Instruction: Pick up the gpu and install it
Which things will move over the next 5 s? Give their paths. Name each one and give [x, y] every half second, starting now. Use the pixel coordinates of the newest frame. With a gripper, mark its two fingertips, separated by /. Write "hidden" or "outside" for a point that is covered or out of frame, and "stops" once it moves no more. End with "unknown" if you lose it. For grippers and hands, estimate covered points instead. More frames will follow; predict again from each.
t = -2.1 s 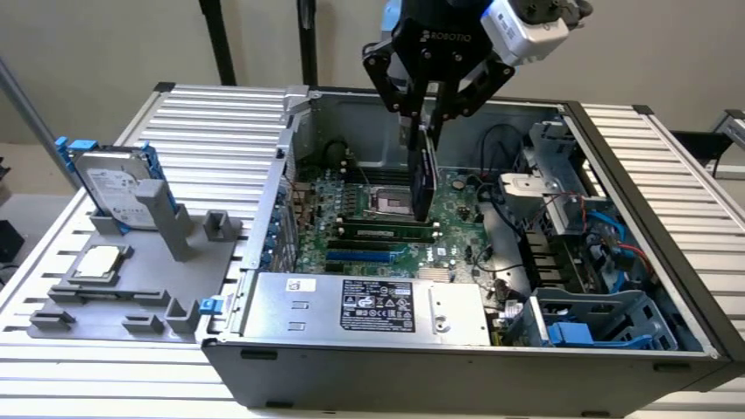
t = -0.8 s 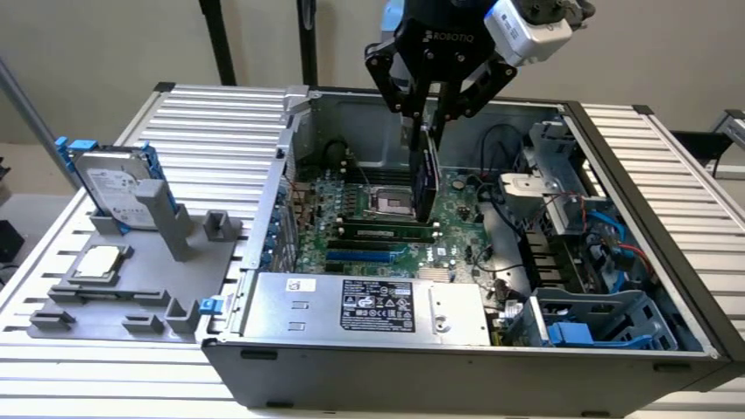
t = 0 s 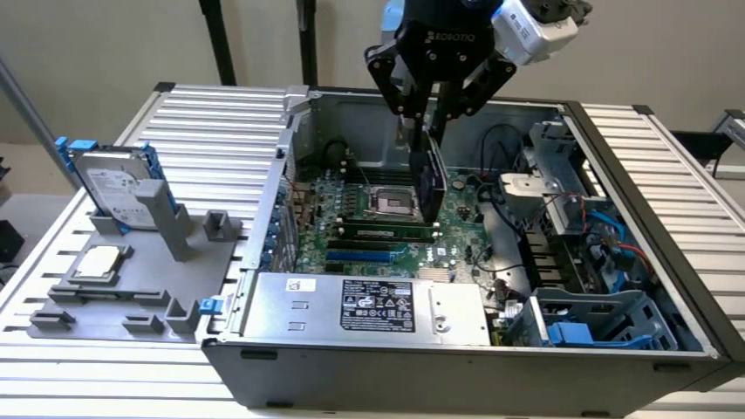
gripper: [431, 145]/[416, 146] [432, 146]/[416, 147] [432, 147]/[417, 149] [432, 148]/[418, 151] [432, 149]/[419, 153] [432, 150]/[420, 155] [432, 151]/[420, 157] [431, 153]/[421, 159] [431, 154]/[422, 161] stops

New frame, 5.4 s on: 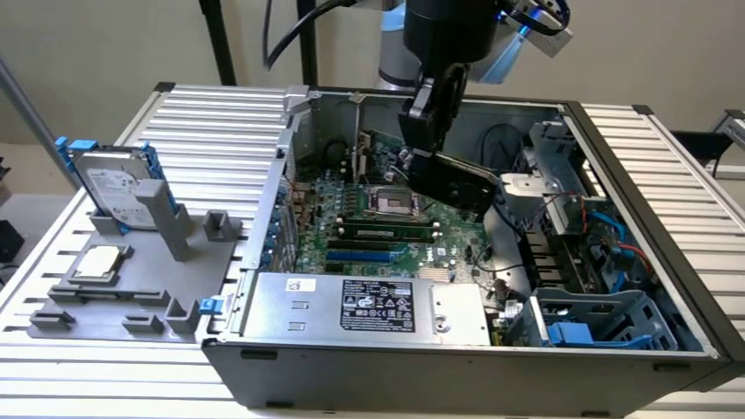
graphics card: [425, 172] [424, 174] [424, 177] [424, 180] [408, 184] [392, 188] [377, 193] [370, 198] [369, 202] [368, 207] [364, 213]
gripper: [430, 159]/[424, 168] [429, 161]/[425, 170] [428, 165]/[425, 174] [427, 169]/[426, 178] [417, 173]/[416, 182] [398, 176]/[396, 186] [380, 182]/[377, 191] [374, 188]/[372, 198] [373, 193]/[372, 202] [372, 197]/[372, 207] [365, 202]/[366, 212]

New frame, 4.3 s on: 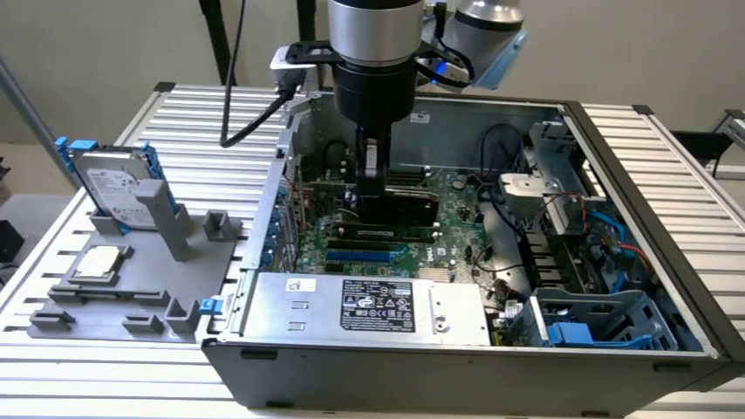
graphics card: [369, 205] [365, 211] [362, 216] [359, 222] [358, 224] [357, 227] stops
gripper: [372, 195]/[372, 205] [368, 200]/[368, 210] [365, 205]/[365, 215] [362, 210]/[362, 220] [361, 214]/[361, 224] [360, 217]/[360, 227] [360, 219]/[359, 229] stops

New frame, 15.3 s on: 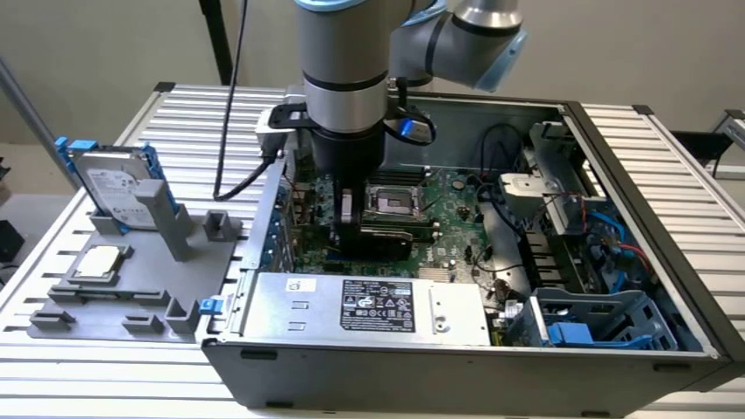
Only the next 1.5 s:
gripper: [353, 227]/[352, 241] [354, 215]/[353, 230] [354, 206]/[353, 214] [354, 207]/[354, 207]

